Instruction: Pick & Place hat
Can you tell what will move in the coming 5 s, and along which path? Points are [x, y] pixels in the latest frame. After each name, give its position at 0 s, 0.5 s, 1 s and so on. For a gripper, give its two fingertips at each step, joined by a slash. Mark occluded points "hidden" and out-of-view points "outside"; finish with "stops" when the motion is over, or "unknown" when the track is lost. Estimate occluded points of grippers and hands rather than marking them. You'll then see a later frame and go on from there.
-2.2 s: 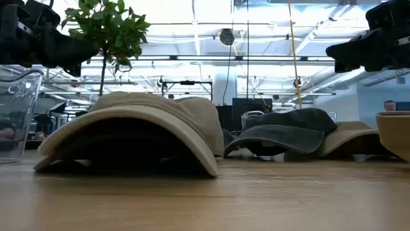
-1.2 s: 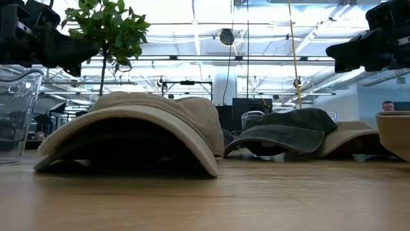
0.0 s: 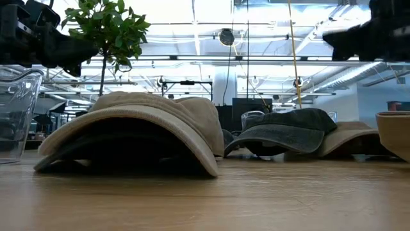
dark gray cap: [283, 132] [283, 132] [283, 132] [283, 132] [281, 132] [272, 133] [262, 134] [258, 135] [251, 136] [235, 133] [230, 97]
beige cap: [138, 128] [138, 128] [138, 128] [138, 128] [138, 128] [136, 128] [130, 128] [127, 128] [120, 128] [110, 127] [113, 127]
tan cap: [349, 139] [349, 139] [349, 139] [349, 139] [348, 140] [339, 141] [332, 141] [331, 141] [327, 141] [315, 142] [312, 141]
robot's right gripper: [321, 48]/[321, 48] [264, 34]/[264, 34] [282, 23]/[282, 23] [333, 44]/[335, 45] [332, 94]/[350, 100] [300, 117]/[322, 134] [284, 104]/[300, 123] [282, 109]/[297, 125] [267, 115]/[282, 134] [255, 118]/[261, 126] [255, 69]/[255, 70]

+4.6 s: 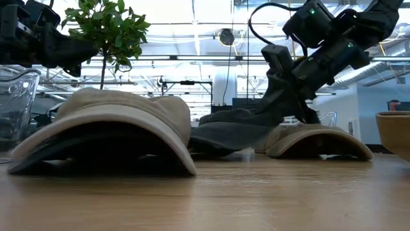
dark gray cap: [232, 132] [229, 89] [240, 67] [265, 63] [267, 81] [268, 99] [269, 113] [272, 121] [274, 125] stops
robot's right gripper: [254, 117]/[257, 120] [257, 54]/[257, 55] [263, 39]/[263, 39] [275, 49]/[275, 49] [268, 65]/[268, 65] [273, 82]/[273, 82] [280, 101]/[280, 101] [287, 110]/[288, 108] [296, 88]/[304, 84] [268, 43]/[268, 44] [248, 24]/[248, 24]

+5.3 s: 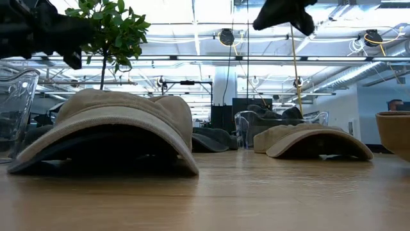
beige cap: [113, 127] [113, 127] [113, 127] [113, 127] [113, 127] [113, 127] [114, 127] [129, 97] [126, 51] [104, 8] [67, 16]
robot's left gripper: [96, 27]/[91, 22] [104, 22]/[104, 22] [156, 32]/[156, 32] [140, 45]/[141, 44] [132, 50]/[132, 43] [124, 86]/[120, 82] [117, 113]/[114, 114] [135, 58]/[135, 58] outside outside outside
robot's right gripper: [255, 31]/[255, 31] [298, 54]/[298, 54] [334, 81]/[334, 81] [340, 75]/[340, 75] [335, 67]/[335, 67] [327, 65]/[327, 65] [326, 67]/[326, 67] [326, 67]/[326, 67] [326, 66]/[326, 66] [323, 59]/[323, 59] [315, 63]/[315, 63]

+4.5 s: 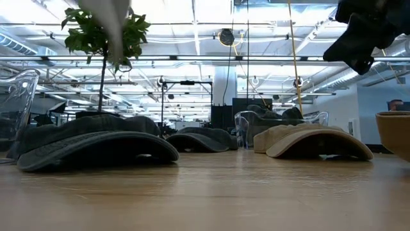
beige cap: [104, 8] [67, 16] [31, 25] [2, 28] [1, 16] hidden hidden hidden hidden hidden hidden
robot's left gripper: outside outside outside outside outside outside outside outside [195, 48]/[195, 48] [219, 71]/[219, 71] [189, 63]/[189, 63]
robot's right gripper: [323, 59]/[323, 59] [315, 63]/[315, 63] [310, 44]/[310, 44] [306, 47]/[306, 47] [306, 46]/[306, 46] [306, 43]/[306, 43] [306, 45]/[306, 45] [303, 47]/[303, 47] [295, 47]/[295, 58] [286, 19]/[289, 31] [285, 57]/[294, 63]

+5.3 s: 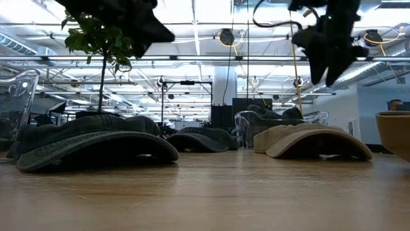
tan cap: [312, 141] [312, 141] [300, 141] [283, 127] [267, 105] [253, 71] [248, 62] [243, 53] [233, 47] [209, 32] [174, 9]
robot's left gripper: [174, 38]/[174, 38] [172, 33]/[172, 33] [173, 35]/[173, 35] [179, 28]/[179, 27] [187, 21]/[187, 8] [220, 22]/[226, 5] [237, 30]/[240, 13] [237, 31]/[240, 18] [239, 17]/[240, 16] outside outside
robot's right gripper: [318, 88]/[331, 89] [329, 130]/[354, 138] [311, 142]/[331, 155] [297, 129]/[297, 129] [268, 62]/[268, 62] [255, 30]/[255, 30] [253, 20]/[253, 20] [249, 5]/[249, 5] [248, 10]/[248, 19] [262, 10]/[261, 28] [269, 44]/[269, 59]

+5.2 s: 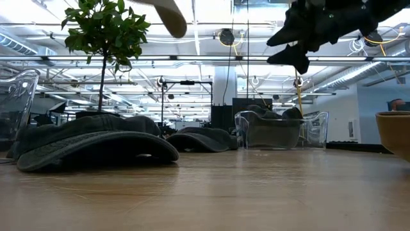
tan cap: [163, 6] [86, 8] [13, 9] [10, 8] [7, 12] [5, 15] [3, 19] stops
robot's left gripper: outside outside outside outside outside outside outside outside outside outside [229, 33]/[229, 33]
robot's right gripper: [266, 45]/[266, 61] [264, 46]/[265, 64] [262, 40]/[263, 58] [260, 39]/[261, 56] [260, 37]/[261, 54] [259, 36]/[260, 53] [258, 24]/[258, 43] [259, 23]/[258, 42] [263, 19]/[259, 38] [272, 21]/[267, 43] [281, 6]/[272, 31]

